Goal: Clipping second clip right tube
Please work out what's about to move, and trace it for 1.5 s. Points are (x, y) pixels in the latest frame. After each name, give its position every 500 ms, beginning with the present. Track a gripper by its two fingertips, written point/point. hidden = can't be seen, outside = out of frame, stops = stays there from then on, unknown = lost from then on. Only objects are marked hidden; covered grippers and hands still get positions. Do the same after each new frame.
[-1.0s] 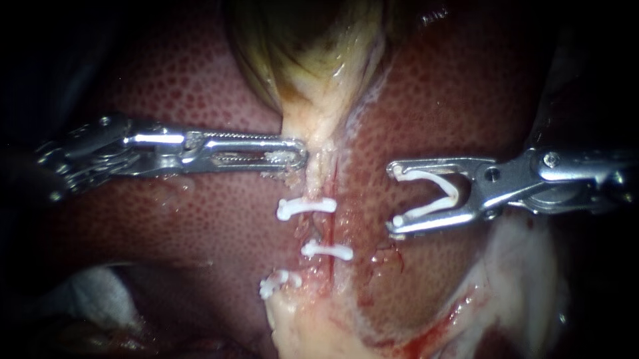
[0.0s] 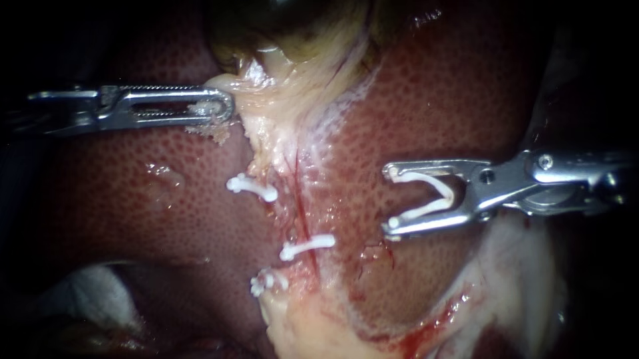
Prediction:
white surgical clip: (421, 197) (360, 216) (316, 239) (301, 247)
right gripper: (384, 170)/(384, 232) (329, 192)/(324, 243) (290, 219)/(283, 263) (278, 229)/(274, 273)

